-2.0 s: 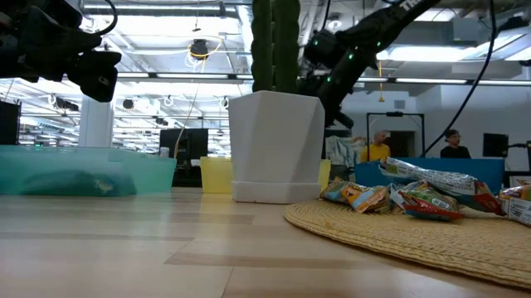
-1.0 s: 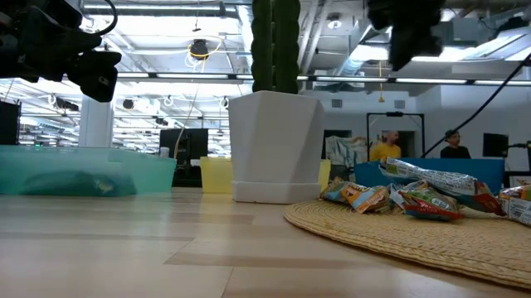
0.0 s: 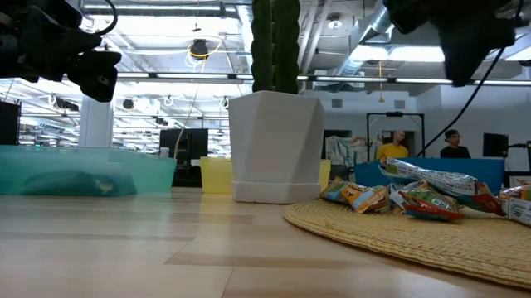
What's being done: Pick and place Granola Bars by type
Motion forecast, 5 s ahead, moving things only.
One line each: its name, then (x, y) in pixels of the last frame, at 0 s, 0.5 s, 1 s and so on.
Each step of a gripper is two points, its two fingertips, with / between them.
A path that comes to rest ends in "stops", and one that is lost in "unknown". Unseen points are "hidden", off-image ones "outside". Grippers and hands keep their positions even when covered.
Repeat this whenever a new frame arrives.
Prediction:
blue and red granola bar: (443, 183) (443, 183) (444, 183) (446, 177) (427, 145) (385, 93) (362, 74) (345, 79) (328, 93) hidden hidden
blue and red granola bar: (430, 204) (430, 204) (430, 204) (433, 204) (439, 206) stops
robot's right gripper: (452, 79)/(456, 84) (422, 112)/(437, 122) (409, 166)/(428, 169) (418, 183)/(430, 185) (413, 155)/(414, 156) (372, 94)/(374, 96) (356, 80)/(357, 81) (341, 81)/(342, 82) (323, 95)/(323, 96) (302, 134)/(302, 134) (296, 152)/(299, 154)

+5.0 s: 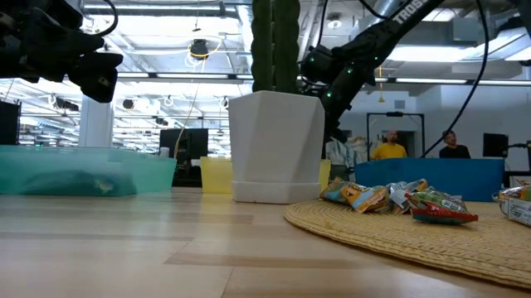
blue and red granola bar: (441, 207) (441, 207) (441, 207) (441, 207) (441, 207) (441, 207) (441, 207) (441, 207) (438, 200) (435, 192) (432, 183)
robot's right gripper: (296, 152)/(299, 154) (296, 130)/(302, 135) (332, 75)/(333, 81) (397, 46)/(380, 53) (455, 69)/(408, 73) (503, 150)/(439, 145) (471, 185)/(423, 178) (499, 182)/(445, 174) (481, 199)/(429, 189) (451, 211)/(418, 203) (424, 180)/(421, 180)

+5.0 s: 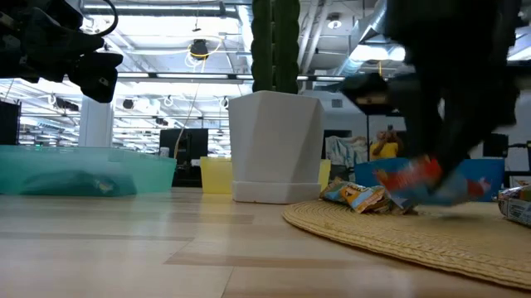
blue and red granola bar: (432, 183) (404, 129) (376, 74) (348, 20) (333, 51) hidden hidden hidden hidden hidden hidden
robot's right gripper: (424, 180)/(421, 180) (352, 18)/(352, 19) outside (327, 8)/(327, 9) (319, 53)/(319, 53) (317, 52)/(317, 53) (291, 91)/(292, 92) (282, 132)/(283, 132) (283, 150)/(284, 151) (282, 150)/(289, 154) (301, 116)/(307, 121)

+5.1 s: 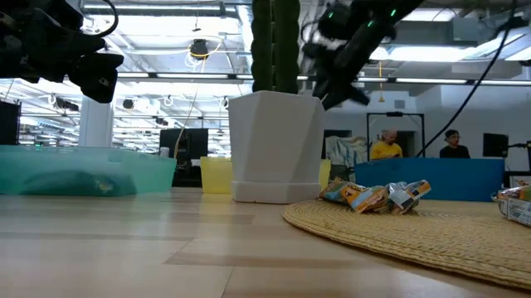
robot's right gripper: (312, 106)/(317, 111) (422, 57)/(422, 65) outside outside outside outside outside outside outside outside outside

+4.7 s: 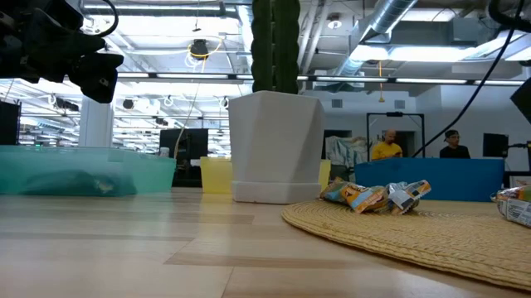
blue and red granola bar: hidden hidden hidden (488, 5) hidden hidden (377, 14) (331, 55) (323, 70) hidden hidden
robot's right gripper: outside outside outside (525, 23)/(524, 24) outside outside outside (330, 50)/(330, 50) (317, 70)/(317, 70) (291, 97)/(292, 97) (287, 127)/(287, 128)

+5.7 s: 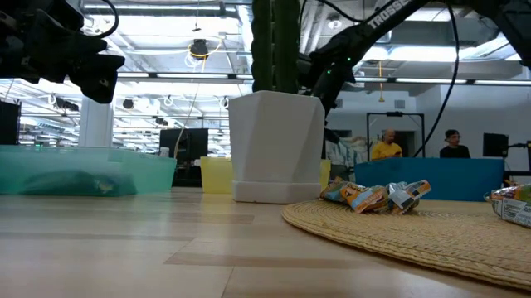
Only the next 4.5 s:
robot's right gripper: (290, 156)/(290, 156) (290, 155)/(294, 157) (292, 142)/(297, 145) (317, 94)/(321, 97) (385, 49)/(381, 54) (428, 30)/(416, 33) (476, 12)/(437, 24) outside/(477, 41) outside outside

